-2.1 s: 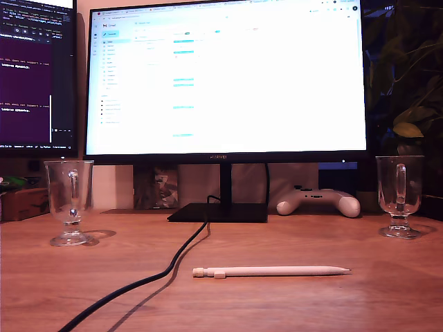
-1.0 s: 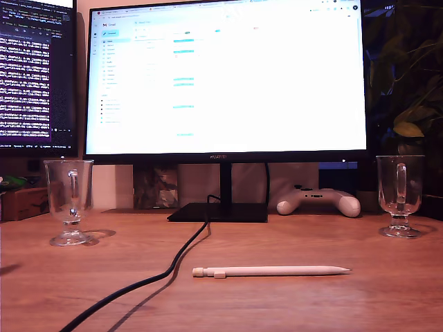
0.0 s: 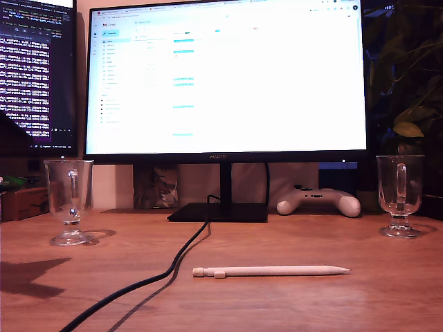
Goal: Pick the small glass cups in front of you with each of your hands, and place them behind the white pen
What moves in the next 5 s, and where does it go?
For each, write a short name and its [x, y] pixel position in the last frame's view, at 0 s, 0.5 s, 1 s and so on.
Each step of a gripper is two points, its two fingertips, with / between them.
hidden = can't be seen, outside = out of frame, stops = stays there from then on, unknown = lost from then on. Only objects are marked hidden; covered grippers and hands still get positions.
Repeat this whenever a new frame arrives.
clear footed glass cup: [70, 200] [70, 200] [71, 200] [73, 199] [73, 199] [74, 199] [75, 198] [77, 198] stops
left gripper: [35, 147]/[21, 148] [70, 174]/[53, 168] [82, 178]/[63, 172] [95, 183]/[73, 176] [94, 198]/[75, 189] [99, 194]/[78, 185] [103, 190]/[81, 182] [107, 185]/[84, 178] [107, 182]/[89, 178] stops
right gripper: outside outside outside outside outside outside outside outside outside [406, 146]/[397, 143] [404, 168]/[397, 163]

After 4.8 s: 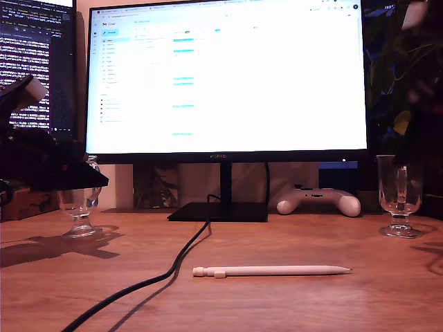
clear footed glass cup: [78, 195] [78, 195] [78, 195] [78, 195] [78, 195] [78, 195] [78, 195] [84, 192] [107, 183] [153, 162] [198, 144]
clear footed glass cup: [400, 194] [400, 194] [400, 194] [400, 194] [401, 194] [401, 193] [401, 191] [394, 187] [363, 178] [323, 170] [297, 155]
left gripper: [108, 182]/[89, 178] [109, 181]/[89, 177] [109, 181]/[89, 177] [109, 181]/[89, 177] [109, 181]/[89, 177] [109, 181]/[89, 177] [109, 181]/[89, 177] [112, 178]/[94, 174] [130, 165]/[114, 163] [170, 137]/[155, 139] [213, 116]/[201, 121]
right gripper: [398, 164]/[392, 160] [415, 176]/[406, 171] [412, 179]/[405, 174] [403, 180]/[398, 174] [395, 179]/[392, 174] [391, 177]/[390, 172] [387, 174]/[387, 170] [377, 167]/[376, 163] [348, 153]/[347, 149] [313, 141]/[312, 136] [294, 120]/[291, 114]

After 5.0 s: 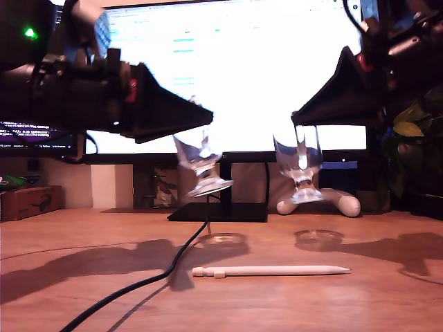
clear footed glass cup: [197, 145] [207, 133] [207, 145] [212, 152] [214, 167] [217, 187] [221, 195] [220, 201] [219, 203] [220, 204] [222, 206]
clear footed glass cup: [298, 156] [284, 138] [294, 138] [296, 147] [290, 171] [290, 182] [291, 200] [291, 204] stops
left gripper: [213, 118]/[200, 122] [221, 103]/[210, 110] [221, 120]/[210, 124] [225, 129]/[214, 132] [228, 145]/[217, 147] [234, 171]/[221, 169] [237, 181]/[224, 177] [237, 188]/[224, 184] [236, 192]/[223, 187] [236, 193]/[223, 188] [239, 196]/[221, 188]
right gripper: [294, 122]/[292, 116] [286, 102]/[284, 96] [303, 102]/[300, 97] [306, 112]/[305, 106] [301, 141]/[299, 135] [301, 154]/[299, 148] [302, 174]/[300, 168] [302, 178]/[300, 173] [300, 178]/[298, 173] [297, 177]/[296, 172] [300, 183]/[297, 174]

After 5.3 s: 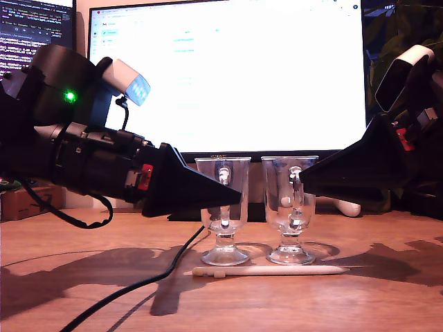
clear footed glass cup: [224, 208] [224, 208] [224, 208] [224, 208] [224, 208] [224, 210] [224, 213] [225, 217] stops
clear footed glass cup: [290, 207] [290, 207] [290, 207] [290, 207] [290, 208] [289, 209] [288, 213] [287, 216] stops
left gripper: [241, 198]/[219, 188] [205, 210]/[184, 199] [168, 222]/[150, 210] [133, 227]/[116, 215] [103, 207]/[86, 199] [73, 191]/[58, 186] [62, 177]/[49, 174] [51, 162]/[40, 163] [38, 155]/[24, 156] outside outside
right gripper: [305, 189]/[300, 176] [324, 190]/[320, 179] [344, 192]/[340, 183] [362, 198]/[358, 191] [370, 218]/[364, 213] outside outside outside outside outside outside

